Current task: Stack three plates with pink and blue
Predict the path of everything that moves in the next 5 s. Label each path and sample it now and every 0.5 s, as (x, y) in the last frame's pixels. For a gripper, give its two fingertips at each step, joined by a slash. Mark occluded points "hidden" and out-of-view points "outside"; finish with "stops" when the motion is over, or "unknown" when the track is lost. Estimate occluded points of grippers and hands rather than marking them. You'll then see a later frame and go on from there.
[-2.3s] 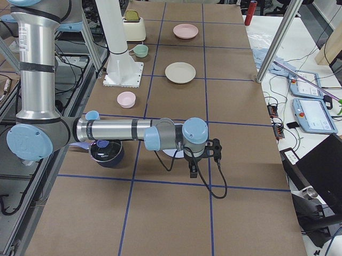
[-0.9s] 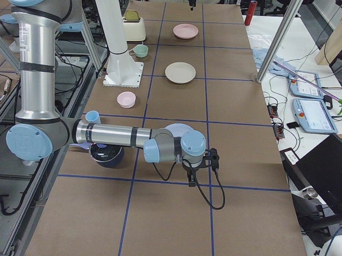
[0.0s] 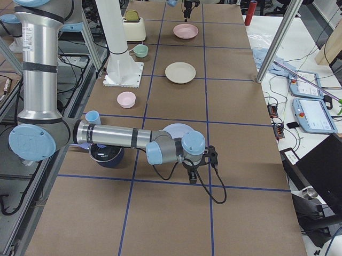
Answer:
pink plate: (185, 31) (185, 31) (184, 33) (180, 41) (176, 53) (175, 59) (175, 62) (176, 66) (178, 70) stops
robot's left gripper: (189, 19)/(186, 22) (188, 26)/(185, 29) (186, 29)/(185, 30) (189, 28)/(189, 28) (182, 42)/(182, 42) (172, 56)/(172, 56) (173, 57)/(173, 57) (176, 59)/(176, 59) (179, 59)/(179, 60) (179, 56)/(180, 57) (179, 56)/(181, 56)
robot's right gripper: (189, 161)/(192, 179) (188, 160)/(191, 178) (188, 160)/(191, 178) (188, 160)/(191, 178) (189, 159)/(192, 176) (189, 158)/(192, 175) (189, 158)/(192, 175) (188, 158)/(192, 175) (186, 154)/(190, 170) (184, 144)/(186, 159) (182, 146)/(183, 160)

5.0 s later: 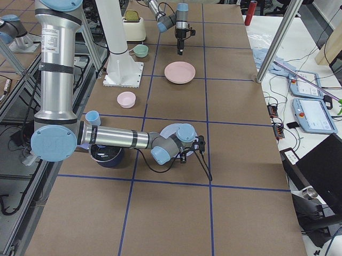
light blue plate: (178, 141) (179, 140) (182, 129) (191, 103) (189, 91) (184, 81) (180, 71) stops
robot's left gripper: (179, 56)/(181, 56) (180, 55)/(182, 55) (180, 53)/(182, 53) (182, 50)/(184, 50) (188, 43)/(191, 43) (191, 41)/(193, 40) (191, 41)/(194, 40) (193, 38)/(195, 38) (199, 25)/(197, 27) (204, 6)/(200, 10) outside/(203, 1)
robot's right gripper: (182, 146)/(183, 160) (180, 154)/(180, 158) (182, 147)/(182, 148) (190, 115)/(190, 115) (186, 82)/(186, 83) (178, 75)/(178, 76) (177, 76)/(175, 81) (184, 86)/(179, 98) (196, 110)/(195, 124) (199, 136)/(201, 153) (195, 153)/(198, 171)

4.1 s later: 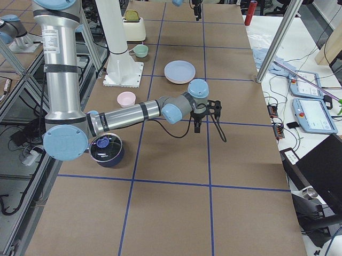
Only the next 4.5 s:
robot's left gripper: (200, 19)/(198, 21) (205, 2)/(201, 6) outside/(205, 1) outside outside outside stops
robot's right gripper: (199, 117)/(198, 132) (198, 142)/(201, 160) (194, 154)/(197, 173) (195, 154)/(198, 173) (195, 155)/(198, 173) (194, 156)/(197, 174) (195, 157)/(198, 175) (196, 155)/(199, 173) stops

